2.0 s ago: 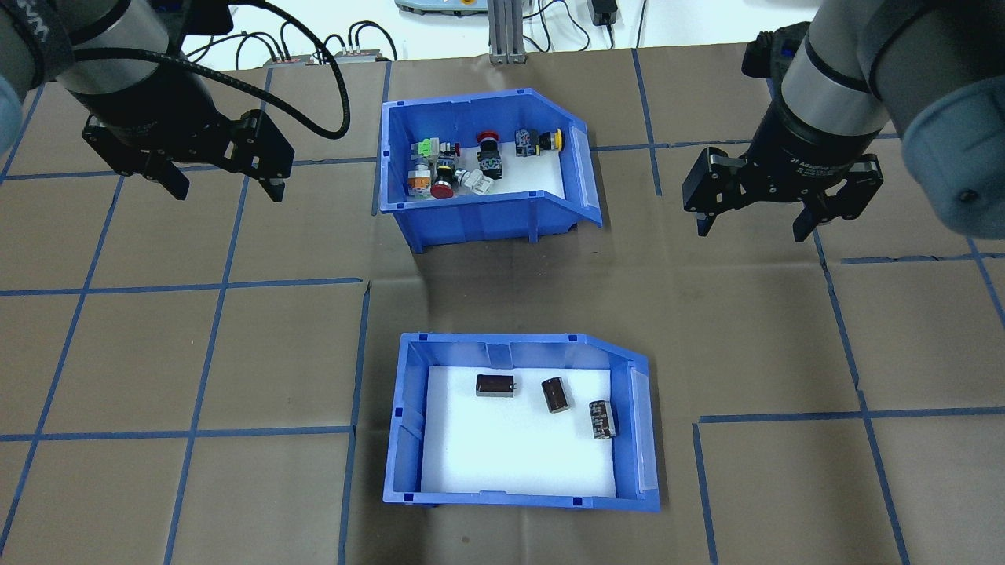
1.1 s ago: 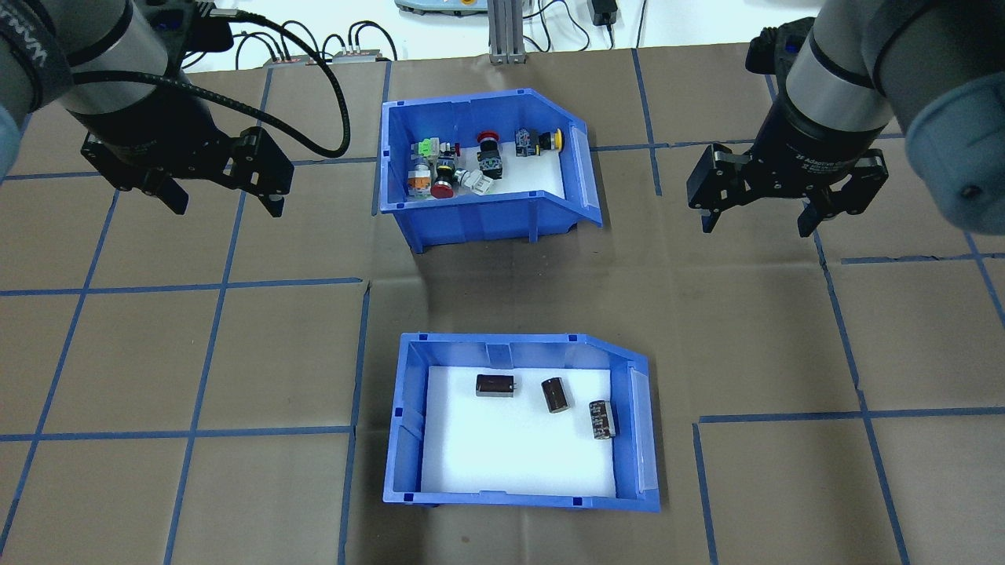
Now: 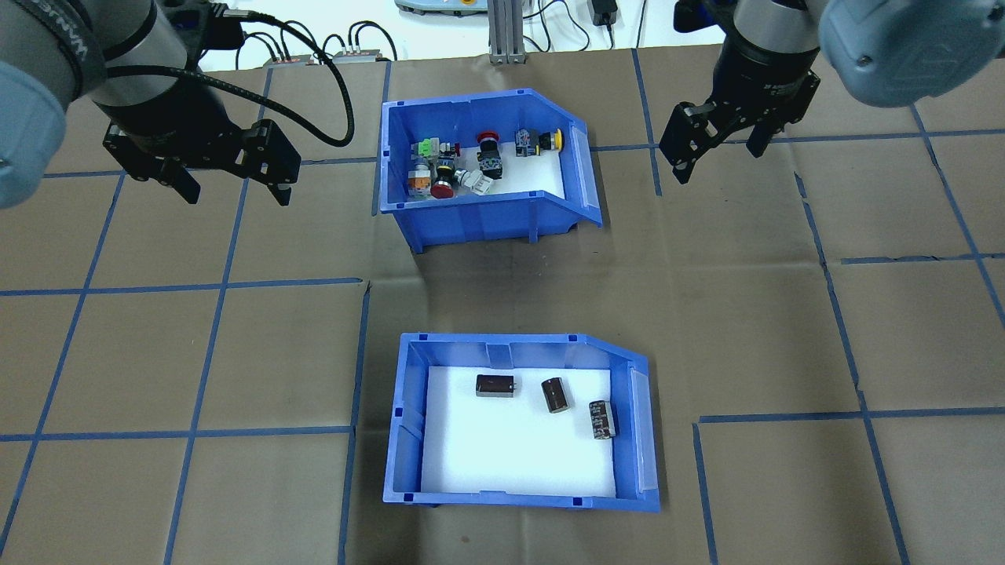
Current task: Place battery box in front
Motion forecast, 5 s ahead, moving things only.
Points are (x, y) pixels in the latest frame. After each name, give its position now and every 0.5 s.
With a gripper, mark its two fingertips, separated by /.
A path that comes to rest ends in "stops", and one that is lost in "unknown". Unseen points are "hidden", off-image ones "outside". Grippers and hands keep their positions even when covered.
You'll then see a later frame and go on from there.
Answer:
blue bin with black batteries: (521, 421) (521, 421) (521, 421) (521, 421) (521, 421) (521, 421) (521, 421) (517, 413) (509, 399) (472, 360) (411, 288)
blue bin with coloured push buttons: (488, 169) (488, 169) (488, 169) (488, 169) (488, 169) (488, 169) (488, 166) (516, 135) (583, 84) (679, 59) (766, 62)
robot's left gripper: (201, 197)/(285, 199) (257, 247)/(338, 231) (322, 374)/(383, 316) (394, 500)/(419, 418) (459, 553)/(466, 467) (490, 559)/(487, 475) (495, 540)/(493, 489) (496, 514)/(496, 514) (487, 484)/(487, 484) (450, 443)/(450, 443) (383, 364)/(383, 364)
robot's right gripper: (682, 176)/(751, 152) (636, 167)/(673, 119) (567, 178)/(575, 123) (481, 203)/(478, 150) (463, 239)/(458, 190) (466, 230)/(463, 204) (471, 207)/(470, 204) (474, 186)/(474, 185) (550, 129)/(550, 127) (664, 95)/(664, 93) (759, 96)/(759, 94)

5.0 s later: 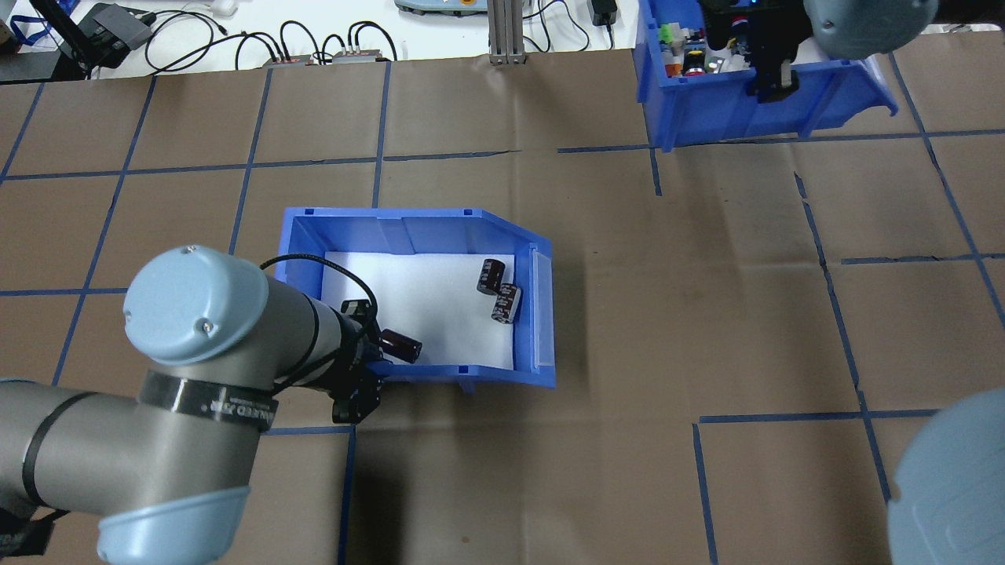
blue bin with black batteries: (411, 297) (418, 211) (473, 165) (500, 166) (512, 168) stops
blue bin with coloured push buttons: (760, 58) (815, 99) (837, 161) (835, 185) (834, 203) (827, 216) (788, 261) (729, 302) (671, 338) (606, 353) (575, 362)
robot's left gripper: (387, 373)/(387, 373) (387, 275)/(387, 275) (449, 219)/(449, 219) (491, 213)/(491, 186) (483, 220)/(482, 169) (457, 211)/(459, 156) (367, 222)/(413, 169) (259, 208)/(338, 182) (172, 217)/(262, 211) (165, 228)/(257, 224) (201, 228)/(287, 220)
robot's right gripper: (752, 94)/(751, 92) (811, 141)/(811, 139) (840, 203)/(840, 201) (845, 245)/(844, 243) (842, 249)/(841, 247) (840, 261)/(839, 258) (811, 319)/(810, 315) (727, 361)/(726, 358) (662, 402)/(662, 399) (588, 423)/(588, 419) (556, 446)/(556, 419)

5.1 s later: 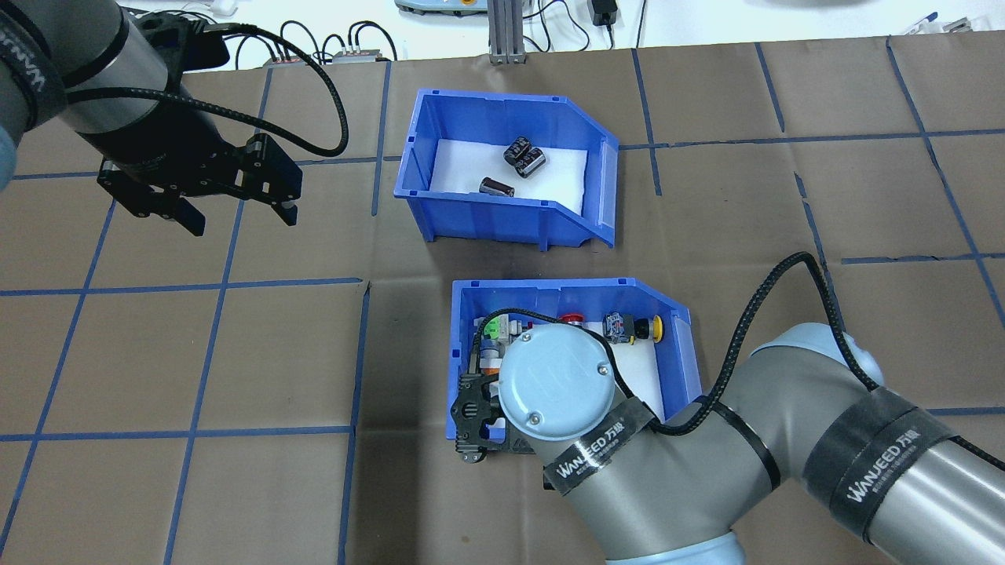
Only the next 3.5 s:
robot's left gripper: (205, 228)/(291, 220) (207, 235)/(292, 231) (206, 243)/(291, 240) stops
robot's right gripper: (556, 457)/(556, 410) (562, 479)/(562, 404) (555, 431)/(558, 355) (602, 353)/(622, 285) (649, 280)/(707, 241) (672, 224)/(750, 213) (695, 178)/(779, 176) (702, 182)/(786, 184)

